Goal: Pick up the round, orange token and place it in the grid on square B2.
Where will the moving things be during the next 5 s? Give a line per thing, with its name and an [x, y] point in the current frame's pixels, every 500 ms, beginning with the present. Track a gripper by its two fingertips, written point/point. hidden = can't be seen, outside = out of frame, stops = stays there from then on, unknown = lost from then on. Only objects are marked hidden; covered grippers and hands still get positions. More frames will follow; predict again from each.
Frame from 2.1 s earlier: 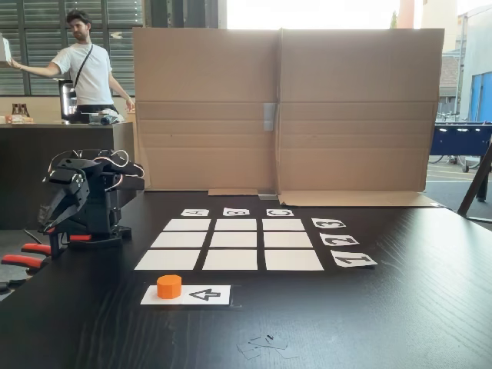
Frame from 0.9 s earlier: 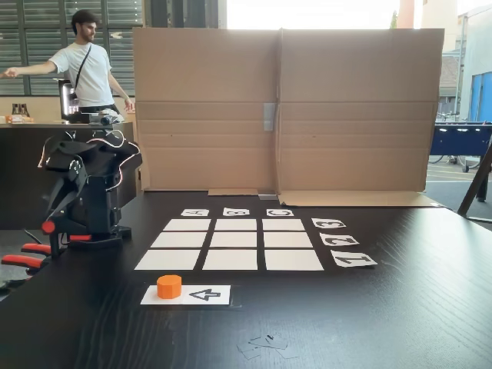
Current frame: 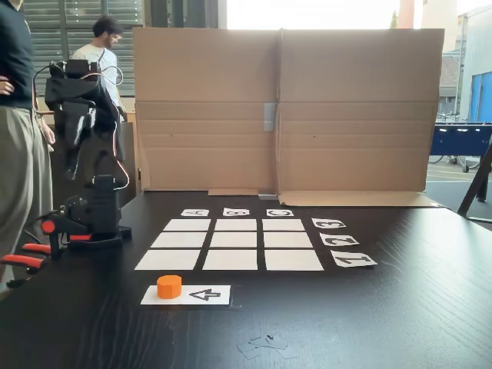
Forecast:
round orange token: [169, 287] [169, 287] [169, 287] [169, 287] [169, 287] [169, 287] [168, 286] [165, 277] [178, 235] [210, 185] [227, 183]
black robot gripper: [71, 178]/[71, 176] [100, 214]/[101, 212] [120, 233]/[139, 226] [140, 252]/[176, 240] [153, 269]/[199, 256] [160, 279]/[207, 267] [161, 284]/[196, 280] [161, 277]/[177, 284] [171, 236]/[190, 239] [201, 190]/[222, 183] [219, 188]/[238, 180]

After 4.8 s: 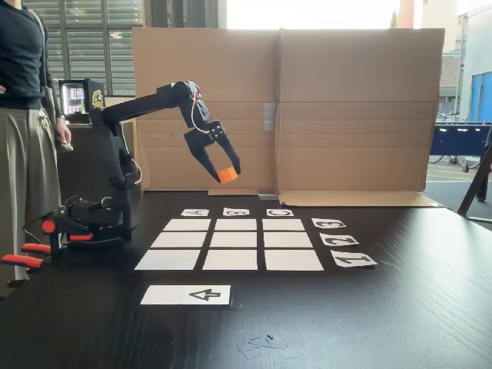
round orange token: [228, 175] [226, 194] [225, 212] [225, 226] [228, 231] [228, 235] stops
black robot gripper: [219, 181]/[238, 172] [218, 198]/[237, 193] [217, 215]/[236, 214] [216, 228]/[236, 230] [218, 232]/[238, 234] [215, 235]/[247, 232] [204, 237]/[254, 212] [167, 224]/[183, 192] [69, 234]/[69, 231] [51, 234]/[49, 231] [51, 234]/[49, 231]

